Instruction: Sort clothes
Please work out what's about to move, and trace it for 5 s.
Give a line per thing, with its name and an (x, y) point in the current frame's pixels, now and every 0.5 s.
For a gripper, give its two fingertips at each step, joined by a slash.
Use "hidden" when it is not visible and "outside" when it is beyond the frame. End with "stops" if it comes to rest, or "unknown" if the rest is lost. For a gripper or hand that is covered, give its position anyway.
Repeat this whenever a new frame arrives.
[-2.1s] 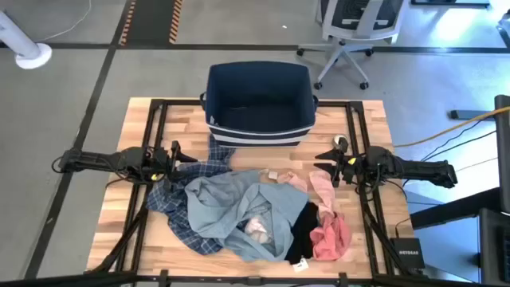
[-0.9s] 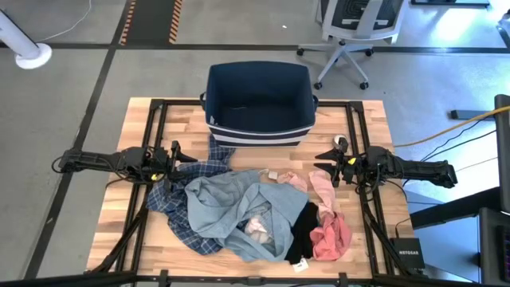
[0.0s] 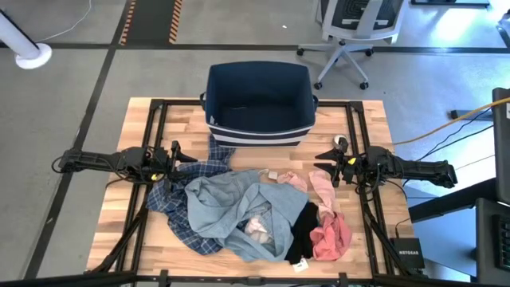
robot's left gripper: (198, 161)/(196, 172) (198, 161)/(196, 172) (198, 161)/(196, 172) (197, 160)/(197, 171) (181, 145)/(182, 158) (176, 142)/(176, 154) (174, 129)/(175, 142) (203, 136)/(203, 149) stops
robot's right gripper: (314, 165)/(315, 158) (314, 165)/(315, 158) (314, 165)/(315, 158) (314, 165)/(315, 158) (314, 165)/(315, 158) (314, 165)/(315, 158) (314, 159)/(316, 152) (314, 159)/(315, 152) (332, 156)/(331, 147) (353, 149)/(351, 139) (319, 170)/(315, 160)

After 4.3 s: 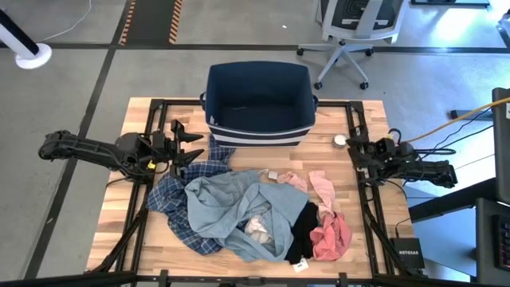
coral pink garment: (331, 237) (331, 237) (331, 237) (331, 237) (331, 237) (331, 237) (331, 237) (331, 237) (330, 236) (324, 234) (305, 216)
robot's right gripper: (347, 148)/(346, 139) (333, 158)/(330, 148) (304, 187)/(301, 178) (322, 224)/(317, 215) (317, 229)/(312, 221) (331, 233)/(319, 220) (342, 236)/(328, 228) (332, 235)/(319, 230) (329, 235)/(320, 231) (321, 230)/(320, 229) (300, 207)/(300, 207)

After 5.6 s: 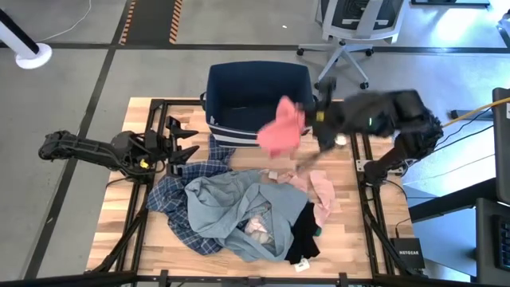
coral pink garment: (282, 128) (282, 81) (261, 92) (277, 102) (281, 110) (277, 116) (273, 122) stops
robot's right gripper: (295, 107)/(295, 107) (288, 60)/(288, 60) (274, 65)/(275, 60) (290, 75)/(293, 61) (299, 96)/(298, 83) (303, 129)/(301, 113) (310, 187)/(304, 174) (331, 208)/(325, 197) (327, 209)/(323, 198) (327, 209)/(324, 198) (328, 200)/(327, 196)

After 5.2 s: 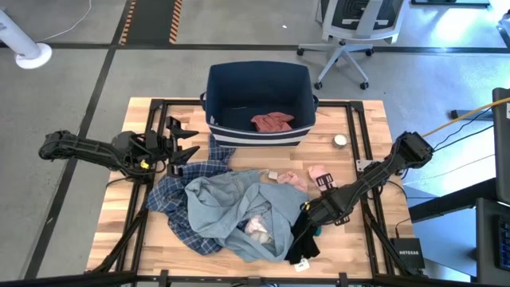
pale pink sock: (322, 191) (318, 192) (302, 174) (292, 155) (285, 137) (279, 122) (273, 125) stops
robot's right gripper: (328, 197)/(328, 196) (324, 188)/(324, 188) (305, 164)/(305, 164) (295, 110)/(295, 109) (284, 81)/(284, 80) (283, 92)/(283, 85) (282, 120)/(280, 108) (288, 190)/(282, 181) (318, 221)/(311, 213) (313, 236)/(306, 229) (310, 234)/(303, 227)

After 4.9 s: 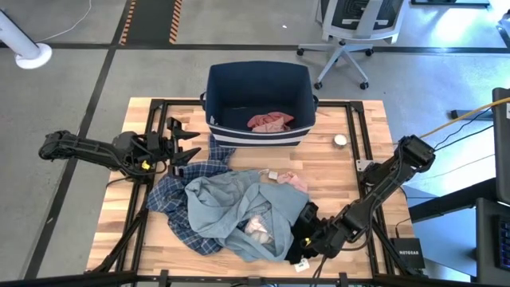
black garment with white tag: (302, 235) (302, 235) (303, 235) (302, 234) (299, 218) (279, 174) (278, 123) (279, 93) (275, 96) (274, 105) (271, 115)
robot's right gripper: (310, 235)/(303, 227) (309, 233)/(303, 227) (306, 230)/(306, 229) (309, 225)/(308, 225) (301, 213)/(301, 213) (288, 170)/(288, 169) (286, 99)/(286, 98) (288, 62)/(288, 61) (282, 79)/(282, 78) (276, 90)/(276, 89) (274, 94)/(274, 93)

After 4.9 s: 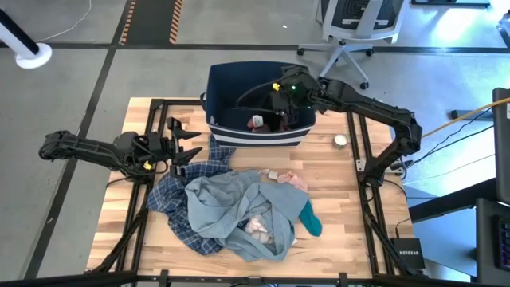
robot's right gripper: (274, 94)/(274, 93) (274, 97)/(274, 96) (274, 97)/(274, 96) (273, 99)/(273, 92) (274, 98)/(274, 88) (270, 123)/(268, 113) (280, 186)/(275, 177) (295, 208)/(289, 200) (318, 225)/(313, 217) (316, 221)/(314, 212) (311, 220)/(310, 212)

